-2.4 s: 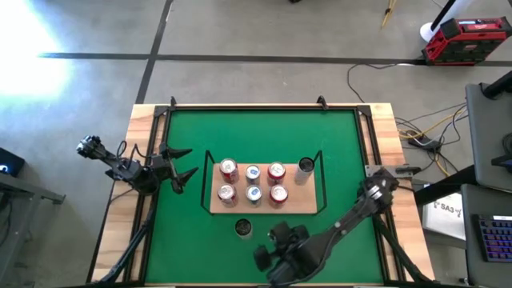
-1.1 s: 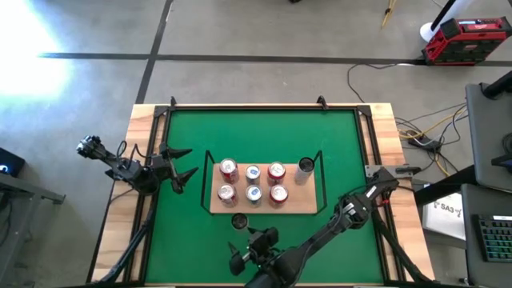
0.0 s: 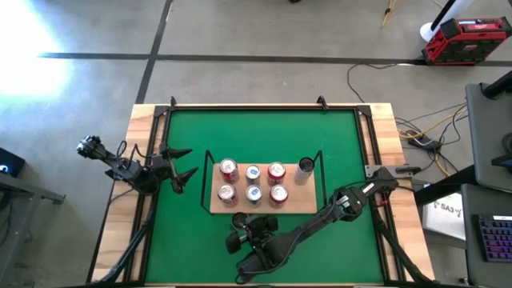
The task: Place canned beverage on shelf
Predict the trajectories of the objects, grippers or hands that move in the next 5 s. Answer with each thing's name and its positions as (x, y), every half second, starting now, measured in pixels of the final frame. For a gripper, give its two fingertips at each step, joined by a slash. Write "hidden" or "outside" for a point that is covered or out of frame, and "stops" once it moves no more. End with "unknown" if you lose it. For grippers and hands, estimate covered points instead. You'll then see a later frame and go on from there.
silver can with black top: (241, 222) (255, 227) (269, 231) (283, 232) (298, 225) (300, 224) (300, 224) (299, 225) (299, 228) (298, 230) hidden
robot's right gripper: (231, 222)/(250, 214) (235, 224)/(247, 218) (266, 235)/(279, 232) (273, 241)/(286, 238) (292, 228)/(306, 225) (291, 226)/(305, 223) (290, 230)/(303, 227) (290, 227)/(305, 224) (288, 233)/(308, 229) (290, 245)/(313, 244) (290, 235)/(314, 236)

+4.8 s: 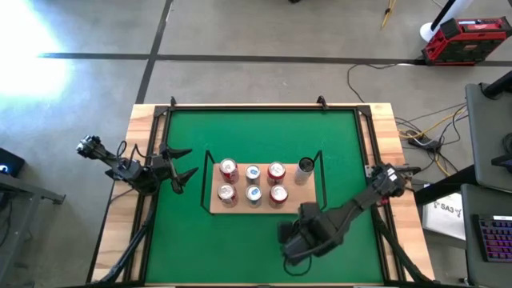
robot's right gripper: (292, 234)/(315, 235) (289, 234)/(312, 234) (289, 229)/(311, 230) (290, 231)/(305, 233) (297, 225)/(312, 227) (293, 207)/(309, 207) (294, 199)/(309, 198) (299, 196)/(314, 195) (298, 192)/(313, 192) stops

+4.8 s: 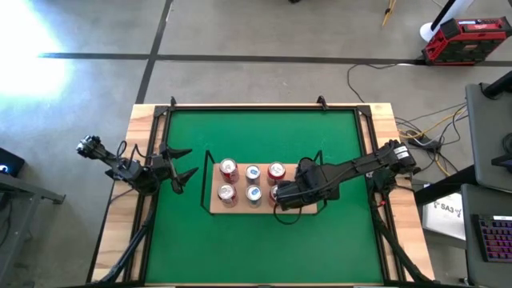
robot's right gripper: (295, 192)/(310, 192) (294, 194)/(313, 194) (295, 198)/(317, 197) (309, 192)/(327, 188) (323, 176)/(334, 169) (329, 171)/(333, 157) (321, 178)/(322, 161) (318, 171)/(321, 154) (326, 169)/(328, 150) (327, 177)/(327, 157) (325, 175)/(325, 155)

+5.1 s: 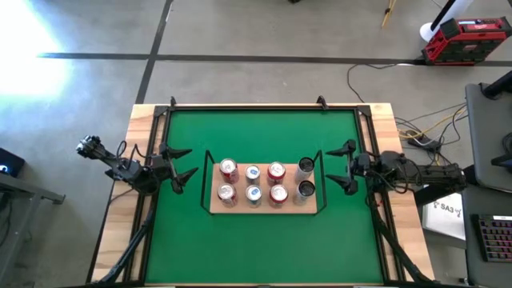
robot's right gripper: (326, 175)/(325, 154) (324, 174)/(326, 153) (324, 156)/(329, 142) stops

